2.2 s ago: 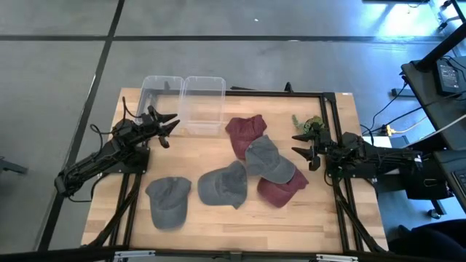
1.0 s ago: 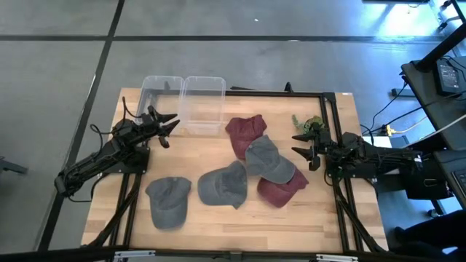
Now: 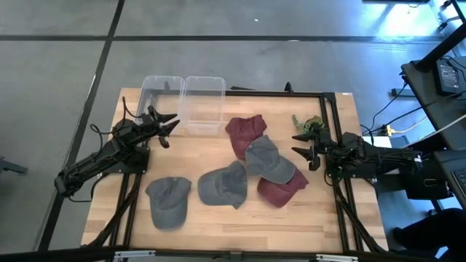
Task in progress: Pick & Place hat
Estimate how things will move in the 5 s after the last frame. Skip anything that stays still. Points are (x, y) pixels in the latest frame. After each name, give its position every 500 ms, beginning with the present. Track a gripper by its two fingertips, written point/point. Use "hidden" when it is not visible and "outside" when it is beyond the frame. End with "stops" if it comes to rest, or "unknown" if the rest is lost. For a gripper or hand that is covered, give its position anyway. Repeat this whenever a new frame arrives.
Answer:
robot's left gripper: (178, 115)/(180, 120) (178, 115)/(180, 120) (178, 115)/(180, 120) (178, 115)/(180, 120) (178, 115)/(180, 120) (181, 125)/(182, 132) (184, 132)/(183, 140) (185, 137)/(186, 144) (180, 159)/(180, 166) (174, 179)/(174, 184) (174, 174)/(174, 179)

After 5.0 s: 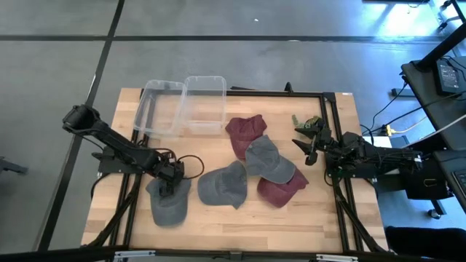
gray baseball cap: (169, 199) (171, 201) (187, 196) (194, 148) (178, 108) (168, 91) (166, 91) (165, 95) (162, 100) stops
gray baseball cap: (224, 186) (224, 186) (232, 184) (234, 178) stops
robot's left gripper: (174, 174)/(174, 179) (177, 182)/(177, 182) (186, 178)/(186, 178) (182, 135)/(182, 135) (167, 97)/(167, 97) (156, 76)/(156, 76) (151, 73)/(151, 73) (167, 76)/(167, 76) (164, 81)/(164, 81) (163, 92)/(163, 92) (155, 90)/(155, 91)

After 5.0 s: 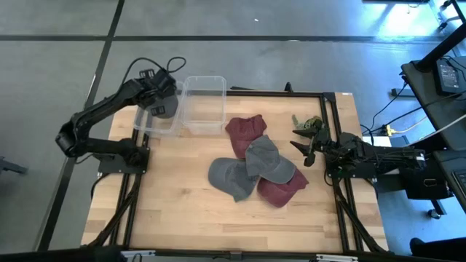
gray baseball cap: (234, 178) (234, 178) (234, 178) (234, 178) (234, 178) (234, 178) (234, 178) (234, 178) (232, 177) (231, 170) (240, 149)
gray baseball cap: (268, 160) (268, 160) (268, 160) (268, 160) (268, 160) (268, 160) (268, 160) (268, 160) (268, 160) (266, 157) (256, 143)
robot's left gripper: (155, 90)/(155, 91) (154, 89)/(156, 93) (152, 77)/(156, 88) (162, 78)/(170, 87) (200, 107)/(200, 118) (215, 139)/(214, 151) (239, 159)/(238, 171) (240, 160)/(240, 170) (240, 160)/(240, 168) (237, 159)/(237, 159) (235, 122)/(235, 122)

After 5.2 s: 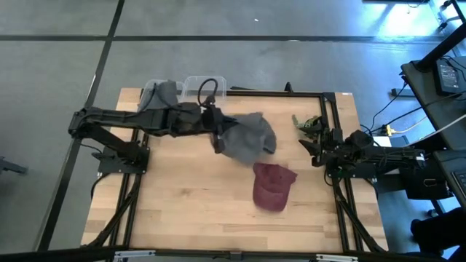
gray baseball cap: (243, 140) (257, 120) (260, 116) (260, 115) (255, 123) (250, 131) (250, 134) (244, 151) (232, 152) (230, 151) (227, 151)
robot's left gripper: (240, 121)/(240, 121) (256, 109)/(256, 109) (256, 100)/(256, 100) (256, 100)/(256, 100) (243, 104)/(243, 104) (238, 126)/(238, 126) (230, 127)/(232, 134) (233, 129)/(233, 136) (230, 141)/(229, 148) (225, 145)/(224, 152) (225, 146)/(223, 152)
robot's right gripper: (299, 140)/(299, 129) (293, 143)/(293, 131) (272, 140)/(274, 128) (263, 132)/(263, 129) (261, 134)/(261, 133) (261, 141)/(261, 140) (262, 150)/(262, 149) (257, 169)/(257, 168) (243, 165)/(242, 164) (238, 161)/(237, 160) (238, 163)/(237, 161)

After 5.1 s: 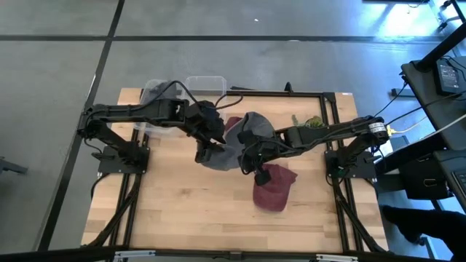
gray baseball cap: (226, 151) (226, 151) (208, 133) (180, 109) (158, 97) (159, 104) (162, 106) stops
robot's left gripper: (225, 144)/(224, 151) (223, 148)/(223, 149) (215, 124)/(215, 125) (176, 92)/(177, 93) (156, 82)/(157, 83) (164, 92)/(165, 93) (163, 96)/(164, 96) (160, 100)/(161, 101) (157, 96)/(161, 100) (148, 86)/(156, 94) (144, 80)/(154, 88)
robot's right gripper: (238, 163)/(237, 161) (238, 163)/(237, 161) (257, 156)/(255, 145) (270, 146)/(270, 135) stops

